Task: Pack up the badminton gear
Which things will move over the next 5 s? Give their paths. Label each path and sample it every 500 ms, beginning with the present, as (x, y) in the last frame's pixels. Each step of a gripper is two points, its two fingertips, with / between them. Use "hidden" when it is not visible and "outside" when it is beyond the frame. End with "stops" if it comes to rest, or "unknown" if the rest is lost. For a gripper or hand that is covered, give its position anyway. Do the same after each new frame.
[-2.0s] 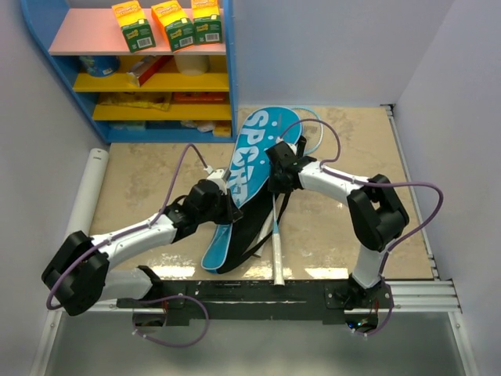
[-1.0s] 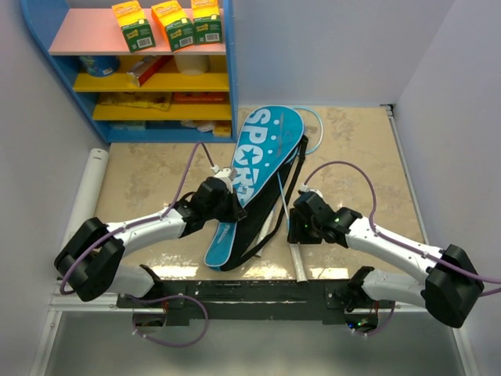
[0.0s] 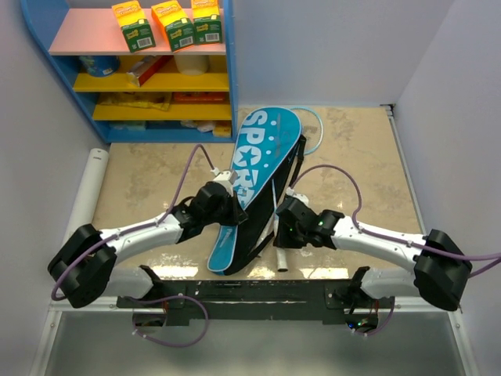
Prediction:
blue racket bag: (258, 185) (256, 189) (254, 190) (252, 188) (252, 202) stops
blue badminton racket: (274, 190) (266, 192) (260, 194) (255, 194) (254, 208) (257, 208) stops
blue badminton racket: (286, 179) (286, 179) (286, 179) (286, 179) (286, 180) (288, 180) (289, 181) (296, 182) stops
robot's left gripper: (246, 216)/(247, 216) (248, 224)/(248, 224) (246, 227)/(247, 227) (243, 232)/(243, 232) (241, 242)/(241, 242) (242, 240)/(242, 240) (242, 238)/(242, 238) stops
robot's right gripper: (276, 244)/(281, 245) (260, 243)/(265, 244) (246, 247)/(251, 248) (238, 251)/(243, 253) (235, 222)/(246, 225) (247, 231)/(254, 233) (256, 240)/(262, 241) (282, 243)/(287, 245) (270, 233)/(277, 235) (246, 256)/(254, 256) (250, 256)/(259, 256)

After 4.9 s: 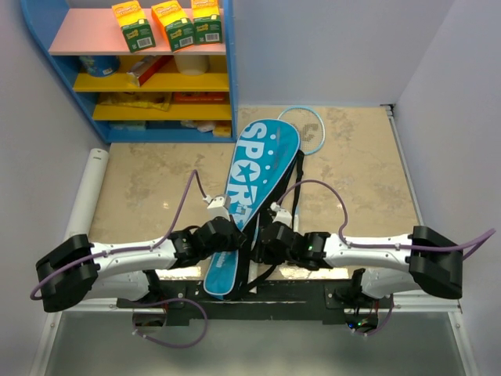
blue racket bag: (254, 201) (254, 201) (254, 201) (254, 201) (254, 201) (253, 201) (255, 200) (254, 199) (253, 192) (251, 188) (250, 197)
robot's left gripper: (245, 236)/(245, 236) (245, 236)/(245, 236) (244, 237)/(245, 236) (245, 238)/(245, 238) (244, 239)/(244, 239) (243, 239)/(244, 239) (248, 237)/(248, 237) (247, 237)/(248, 237) (247, 233)/(247, 233) (242, 233)/(242, 232) (232, 226)/(233, 226)
robot's right gripper: (250, 256)/(258, 257) (252, 262)/(261, 262) (248, 262)/(253, 263) (248, 260)/(253, 260) (241, 259)/(246, 260) (237, 259)/(242, 260) (246, 255)/(250, 257) (239, 253)/(243, 254) (234, 249)/(237, 249) (223, 248)/(227, 248) (215, 242)/(222, 242)

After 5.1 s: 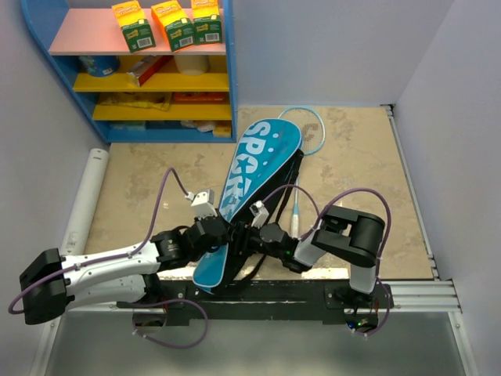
blue racket bag: (250, 199) (257, 202) (257, 201) (252, 196) (250, 194) (251, 194) (252, 192) stops
blue badminton racket: (298, 183) (298, 183) (298, 183) (298, 183) (297, 183) (299, 184) (308, 191) (317, 199) (320, 209) (318, 222) (317, 222)
robot's left gripper: (234, 227)/(234, 227) (246, 233)/(247, 233) (246, 229)/(246, 229) (235, 219)/(235, 219) (232, 216)/(233, 216) (233, 217)/(234, 217) (233, 216)/(233, 216) (233, 215)/(233, 215) (243, 210)/(243, 210) (243, 210)/(243, 210) (240, 217)/(240, 216)
robot's right gripper: (218, 244)/(226, 243) (239, 246)/(250, 245) (280, 214)/(299, 217) (301, 212)/(316, 216) (297, 201)/(312, 205) (292, 202)/(306, 206) (300, 206)/(300, 206) (325, 207)/(325, 207) (313, 228)/(313, 228) (306, 246)/(313, 248) (308, 233)/(315, 236)

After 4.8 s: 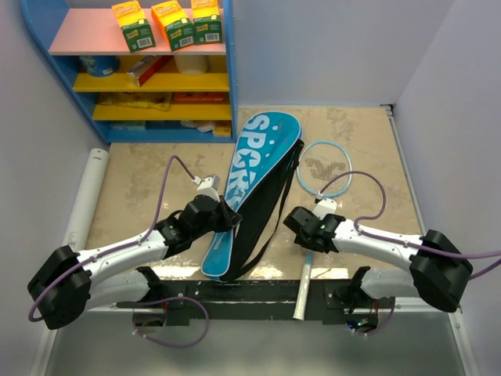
blue racket bag: (254, 190) (254, 190) (256, 188) (259, 184) (264, 178) (263, 185) (261, 201) stops
blue badminton racket: (317, 222) (317, 222) (320, 219) (323, 219) (304, 230) (282, 226) (271, 214) (268, 209) stops
robot's left gripper: (240, 217)/(240, 217) (240, 216)/(240, 216) (240, 217)/(240, 217) (247, 210)/(247, 210) (254, 200)/(254, 200) (254, 211)/(254, 211) (252, 234)/(253, 234) (249, 236)/(249, 236) stops
robot's right gripper: (302, 238)/(313, 242) (313, 233)/(316, 234) (313, 234)/(313, 234) (317, 232)/(317, 232) (305, 241)/(305, 241) (282, 233)/(282, 233) (270, 217)/(270, 217) (267, 210)/(268, 210) (274, 211)/(286, 211) (265, 249)/(277, 248) (265, 255)/(267, 255)

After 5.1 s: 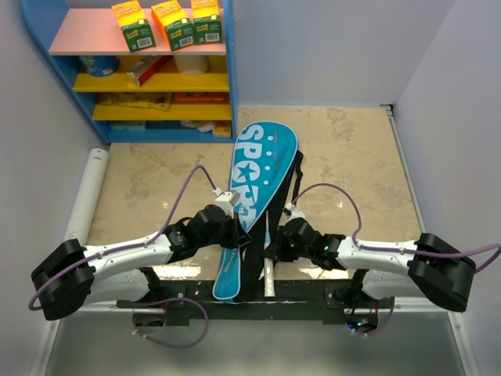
blue racket bag: (258, 204) (256, 206) (254, 208) (252, 208) (249, 205) (249, 210) (249, 213) (249, 214) (249, 214) (282, 205) (286, 204)
blue badminton racket: (267, 211) (264, 212) (260, 213) (251, 213) (248, 210) (247, 215) (247, 218) (247, 218) (248, 218) (283, 201) (288, 199)
robot's left gripper: (250, 238)/(250, 238) (249, 243)/(249, 243) (247, 245)/(247, 245) (244, 245)/(244, 245) (240, 243)/(241, 243) (240, 244)/(240, 244) (238, 248)/(239, 248) (237, 248)/(237, 248) (237, 247)/(237, 247) (253, 220)/(253, 220) (247, 207)/(248, 207)
robot's right gripper: (265, 255)/(268, 255) (261, 254)/(265, 255) (253, 254)/(257, 255) (239, 256)/(243, 257) (231, 252)/(234, 253) (238, 244)/(245, 246) (254, 231)/(263, 234) (255, 237)/(265, 240) (257, 236)/(257, 236) (278, 205)/(278, 205) (285, 209)/(285, 209)

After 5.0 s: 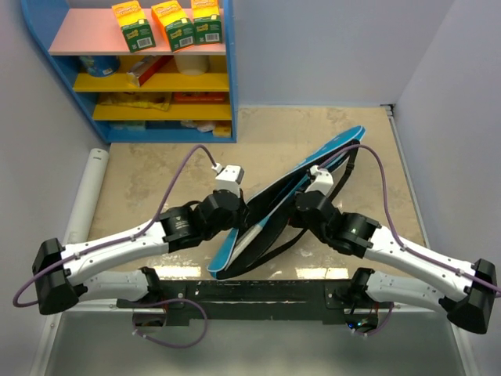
blue racket bag: (286, 204) (284, 204) (282, 199) (273, 189) (272, 189) (272, 189) (272, 189) (270, 189) (261, 186) (259, 185) (258, 184)
robot's left gripper: (247, 207)/(248, 207) (237, 205)/(237, 205) (234, 186)/(234, 186) (220, 208)/(232, 211) (243, 208)/(255, 212) (276, 185)/(280, 186) (268, 202)/(269, 202) (249, 207)/(250, 207) (233, 206)/(234, 206) (223, 211)/(223, 210) (219, 212)/(220, 212)
robot's right gripper: (285, 209)/(285, 209) (277, 220)/(277, 220) (264, 226)/(265, 226) (255, 223)/(268, 226) (286, 220)/(299, 223) (314, 206)/(314, 206) (313, 195)/(313, 195) (309, 203)/(309, 203) (310, 204)/(310, 204) (320, 209)/(325, 210) (325, 206)/(332, 208)

